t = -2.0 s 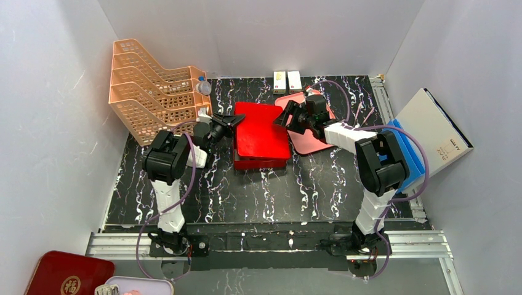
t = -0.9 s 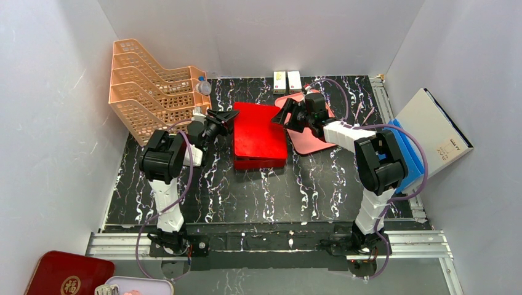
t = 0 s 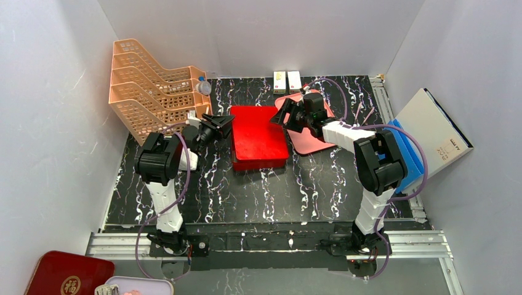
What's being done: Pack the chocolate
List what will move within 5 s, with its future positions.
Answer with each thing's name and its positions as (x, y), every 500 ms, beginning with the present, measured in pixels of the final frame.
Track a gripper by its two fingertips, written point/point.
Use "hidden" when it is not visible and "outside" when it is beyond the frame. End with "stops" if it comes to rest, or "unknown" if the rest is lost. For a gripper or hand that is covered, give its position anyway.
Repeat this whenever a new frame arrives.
robot's left gripper: (235, 121)/(234, 116) (229, 119)/(228, 114) (224, 121)/(223, 116) (228, 130)/(227, 124) stops
robot's right gripper: (271, 119)/(284, 125) (271, 119)/(284, 125) (270, 118)/(283, 124) (268, 118)/(281, 123) (268, 118)/(280, 123) (272, 117)/(286, 122) (286, 119)/(291, 121) (286, 130)/(288, 131) (281, 127)/(284, 128) stops

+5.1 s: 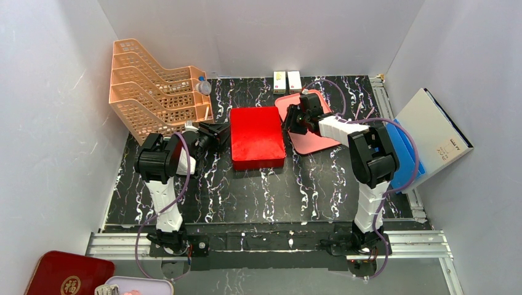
robot's left gripper: (232, 131)/(231, 125) (232, 131)/(232, 125) (233, 132)/(233, 126) (234, 134)/(234, 127) (234, 131)/(235, 127) (234, 132)/(235, 128) (234, 132)/(236, 129) (236, 130)/(237, 129) (237, 130)/(238, 129) (237, 137)/(241, 131) (235, 150)/(241, 142)
robot's right gripper: (280, 127)/(290, 130) (282, 122)/(292, 125) (278, 121)/(288, 124) (273, 123)/(282, 126) (272, 121)/(281, 124) (272, 121)/(280, 124) (273, 122)/(280, 124) (273, 122)/(281, 124) (275, 121)/(282, 124) (271, 123)/(283, 127) (272, 135)/(285, 138)

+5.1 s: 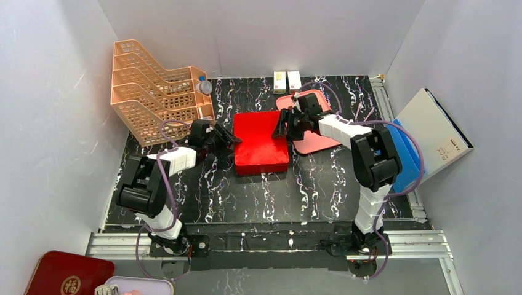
robot's left gripper: (235, 151)/(241, 142) (232, 161)/(240, 149) (235, 165)/(242, 155) (238, 164)/(243, 156) (239, 163)/(243, 156) (239, 159)/(243, 152) (237, 159)/(241, 153) (234, 156)/(239, 151) (230, 155)/(233, 153) (221, 159)/(232, 153) (221, 144)/(232, 139)
robot's right gripper: (272, 135)/(285, 139) (275, 136)/(287, 139) (278, 149)/(291, 153) (275, 153)/(288, 156) (275, 152)/(286, 155) (275, 151)/(285, 154) (273, 150)/(284, 153) (272, 149)/(283, 151) (269, 150)/(280, 152) stops

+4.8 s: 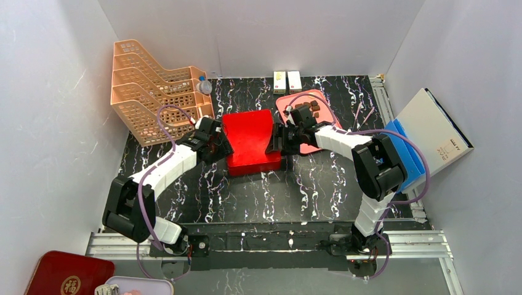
robot's left gripper: (220, 158)/(231, 152) (223, 140)/(232, 136) (233, 149)/(237, 148) (229, 152)/(234, 151) (226, 182)/(229, 182) (231, 167)/(233, 167) (230, 153)/(232, 153) (234, 160)/(236, 160) (232, 160)/(236, 159) (232, 145)/(237, 143) (237, 160)/(240, 159)
robot's right gripper: (266, 151)/(280, 154) (271, 147)/(285, 150) (281, 143)/(290, 144) (284, 142)/(293, 144) (287, 144)/(296, 146) (288, 143)/(297, 144) (288, 142)/(298, 144) (291, 141)/(301, 143) (291, 139)/(300, 141) (290, 133)/(299, 135) (289, 134)/(299, 136)

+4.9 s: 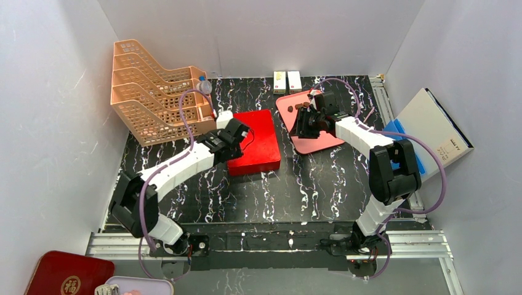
robot's left gripper: (232, 153)/(235, 152) (237, 160)/(241, 158) (225, 145)/(232, 142) (206, 154)/(217, 144) (214, 146)/(224, 136) (224, 143)/(232, 134) (229, 137)/(238, 129) (232, 135)/(240, 129) (234, 136)/(243, 130) (235, 137)/(244, 131) (236, 140)/(246, 133)
robot's right gripper: (290, 134)/(299, 136) (290, 134)/(299, 136) (287, 129)/(297, 131) (277, 120)/(289, 123) (272, 115)/(283, 118) (268, 120)/(278, 123) (266, 123)/(273, 125) (270, 125)/(277, 127) (273, 128)/(280, 130) stops

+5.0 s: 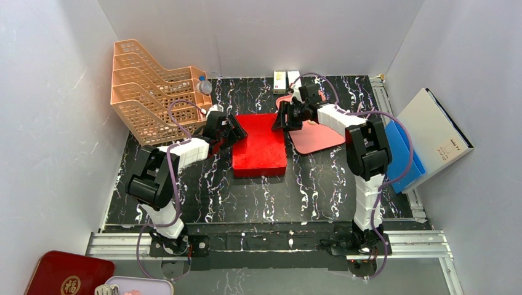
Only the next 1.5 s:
robot's left gripper: (235, 141)/(247, 133) (234, 140)/(246, 132) (229, 137)/(243, 129) (206, 116)/(222, 109)
robot's right gripper: (272, 128)/(282, 129) (274, 118)/(285, 120) (276, 116)/(287, 117) (291, 100)/(310, 97)

